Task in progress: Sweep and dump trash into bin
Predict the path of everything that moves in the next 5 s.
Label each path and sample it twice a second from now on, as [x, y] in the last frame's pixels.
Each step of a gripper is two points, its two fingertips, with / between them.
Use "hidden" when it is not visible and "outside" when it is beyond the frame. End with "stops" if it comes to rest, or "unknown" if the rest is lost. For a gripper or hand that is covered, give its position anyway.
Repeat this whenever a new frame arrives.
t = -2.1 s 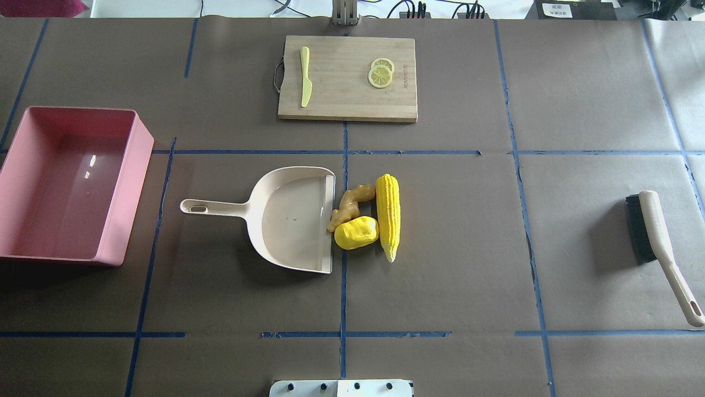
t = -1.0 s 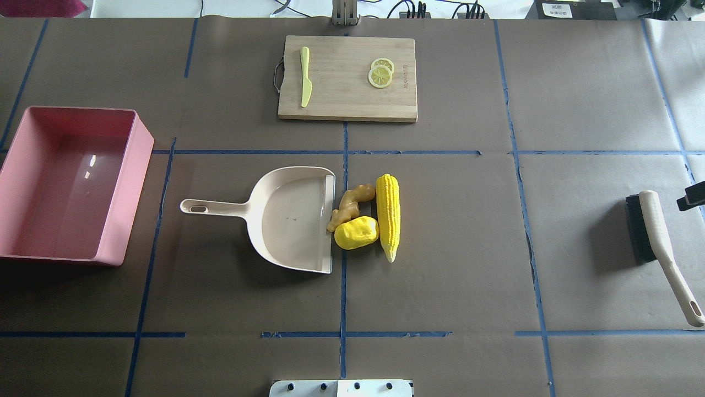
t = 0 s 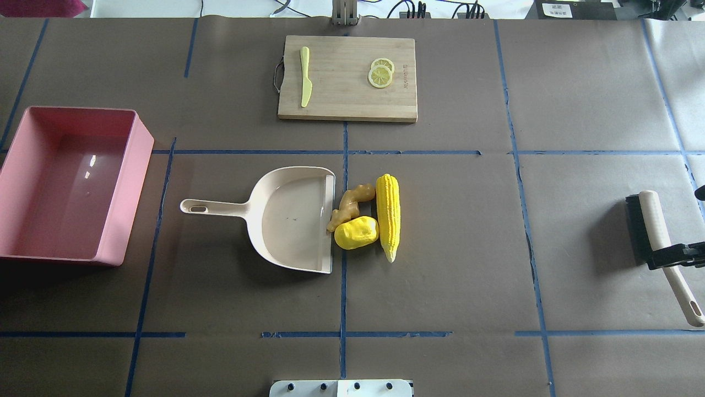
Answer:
robot's left gripper: outside outside outside outside outside outside [43, 94]/[62, 126] [159, 134]/[166, 173] [208, 169]/[209, 211] [225, 188]/[224, 228] [235, 190]/[234, 229]
robot's right gripper: [650, 260]/[692, 258] [647, 274]/[685, 272] [653, 276]/[680, 275] [658, 276]/[669, 275] [653, 274]/[664, 273] stops

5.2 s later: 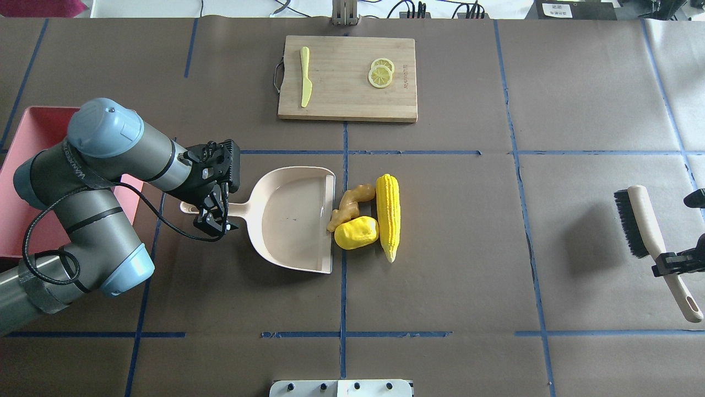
beige hand brush with black bristles: [653, 244] [653, 244] [653, 244] [653, 244] [653, 244] [653, 244] [649, 242] [617, 232] [585, 221] [552, 212] [508, 229]
robot's left gripper: [238, 192]/[237, 231] [246, 209]/[244, 248] [247, 214]/[245, 249] [248, 225]/[248, 240] [247, 220]/[247, 233] [245, 215]/[245, 228] [249, 214]/[250, 227] stops
robot's right gripper: [650, 272]/[662, 271] [651, 272]/[662, 271] [651, 272]/[662, 271] [651, 272]/[662, 271] [651, 272]/[662, 271] [651, 272]/[662, 271] [651, 272]/[663, 272] [648, 269]/[659, 269] [623, 248]/[635, 248] [560, 239]/[572, 239] [509, 256]/[522, 257]

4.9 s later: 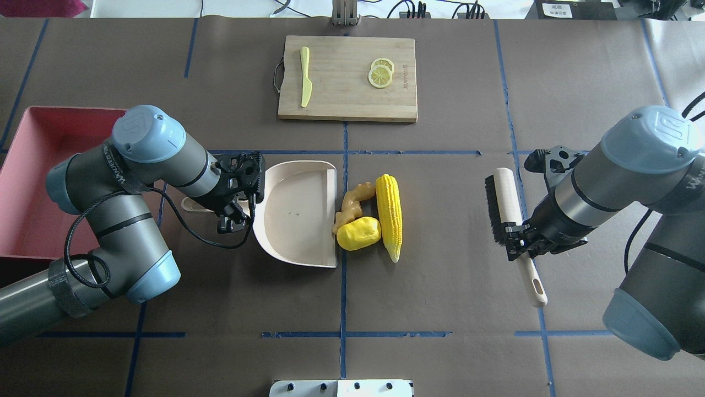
beige hand brush with black bristles: [512, 227] [492, 238] [462, 241] [432, 244] [417, 246] [402, 245] [392, 243] [368, 242] [345, 249] [337, 252] [334, 251]
yellow corn cob: [390, 216] [390, 216] [390, 216] [390, 216] [387, 216] [379, 214] [370, 212] [347, 209] [325, 210] [316, 211] [313, 211]
brown ginger root: [352, 205] [352, 205] [352, 205] [352, 205] [351, 205] [347, 204] [338, 203] [318, 200] [297, 198] [287, 199] [283, 200]
yellow toy potato: [359, 234] [359, 234] [359, 234] [359, 234] [356, 235] [348, 237] [344, 239] [326, 243] [303, 243] [292, 242] [288, 240]
robot's right gripper: [517, 252]/[530, 253] [482, 269]/[495, 270] [445, 276]/[458, 277] [429, 270]/[441, 271] [414, 274]/[427, 274] [398, 272]/[410, 273] [385, 270]/[397, 270] [361, 265]/[373, 265] [340, 274]/[352, 275] [323, 280]/[335, 280] [313, 280]/[325, 280]

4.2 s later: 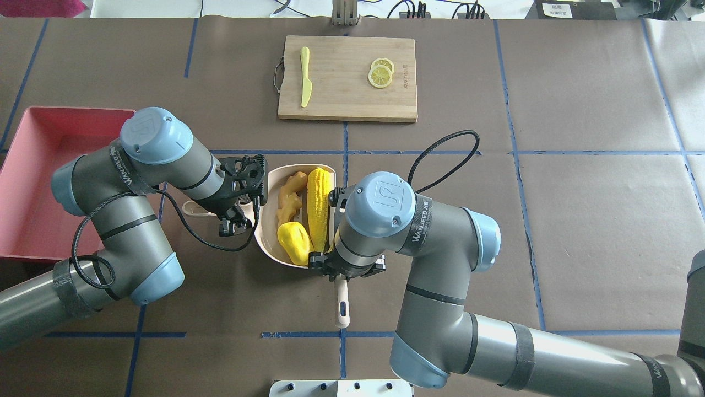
beige dustpan: [282, 216] [282, 216] [282, 216] [282, 216] [282, 216] [283, 215] [287, 208] [273, 183] [228, 155] [136, 133] [38, 118]
beige hand brush with black bristles: [338, 253] [336, 251] [333, 250] [331, 249] [346, 246] [368, 235] [390, 228] [397, 229] stops
yellow corn cob: [318, 211] [315, 211] [311, 211] [308, 211] [308, 211] [309, 210] [312, 202] [299, 176] [258, 148] [171, 127] [77, 114]
brown ginger root: [290, 198] [286, 200] [282, 201] [278, 202] [276, 203] [276, 203] [278, 196] [266, 172] [222, 144] [131, 123] [34, 109]
yellow toy potato: [294, 243] [290, 241] [286, 239] [282, 237] [283, 235] [286, 233] [289, 227] [275, 205] [232, 179] [141, 159] [44, 145]
robot's left gripper: [251, 217]/[251, 230] [252, 217]/[251, 230] [252, 217]/[251, 230] [251, 218]/[250, 231] [251, 218]/[250, 231] [252, 218]/[251, 231] [255, 214]/[255, 227] [241, 192]/[241, 205] [182, 161]/[183, 175] [92, 133]/[92, 147] [7, 130]/[6, 145]
robot's right gripper: [331, 278]/[343, 278] [319, 280]/[331, 280] [311, 280]/[323, 280] [318, 276]/[331, 277] [335, 275]/[348, 276] [357, 263]/[369, 264] [382, 253]/[395, 253] [391, 256]/[403, 256] stops

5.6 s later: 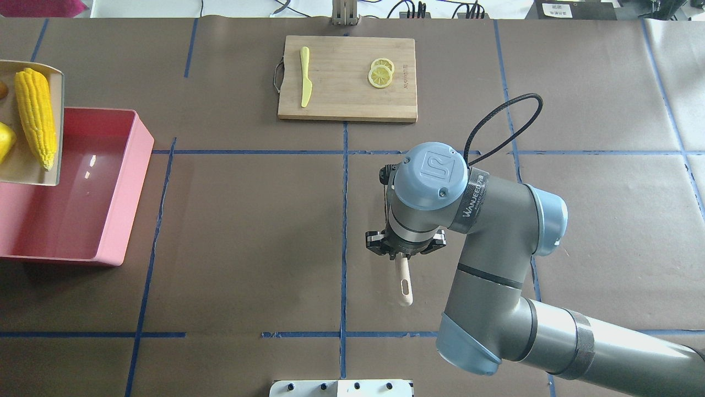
beige dustpan: [11, 122] [5, 137] [3, 134] [6, 122] [25, 113] [117, 140] [200, 173] [270, 214] [283, 224] [289, 227] [290, 227]
yellow corn cob: [36, 117] [109, 183] [109, 187] [117, 186] [117, 186] [117, 186] [117, 186] hidden hidden [117, 186] hidden
brown ginger root: [1, 99] [17, 133] [74, 164] [83, 161] [83, 161] [83, 161] [83, 161] hidden [83, 161] [83, 161] hidden
yellow toy potato: [1, 143] [11, 173] [55, 208] [85, 239] [85, 239] [85, 239] [85, 239] [85, 239] [85, 239] [85, 239] hidden
robot's left gripper: outside outside outside outside outside [71, 131]/[69, 146] [179, 183]/[178, 197] [239, 214]/[238, 228] [259, 229]/[258, 243] [260, 224]/[259, 248] [244, 203]/[243, 244]

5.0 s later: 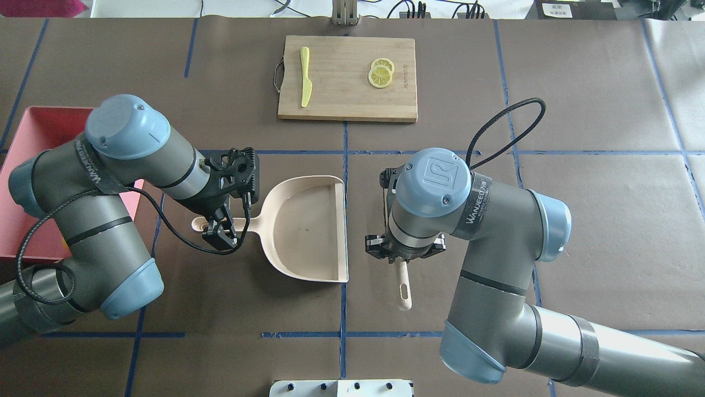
beige hand brush with black bristles: [397, 234] [397, 234] [397, 234] [398, 234] [399, 233] [418, 215] [487, 189] [590, 170] [633, 192] [675, 215] [675, 231]
robot's left gripper: [241, 202]/[241, 243] [183, 162]/[186, 204] [43, 121]/[56, 159] outside outside outside outside outside stops
robot's right gripper: [390, 260]/[402, 260] [391, 260]/[403, 260] [392, 260]/[405, 260] [393, 261]/[405, 261] [393, 260]/[405, 260] [405, 246]/[417, 245] [472, 217]/[485, 216] [591, 196]/[603, 193] [671, 231]/[682, 229] [684, 247]/[696, 247] [673, 259]/[684, 259]

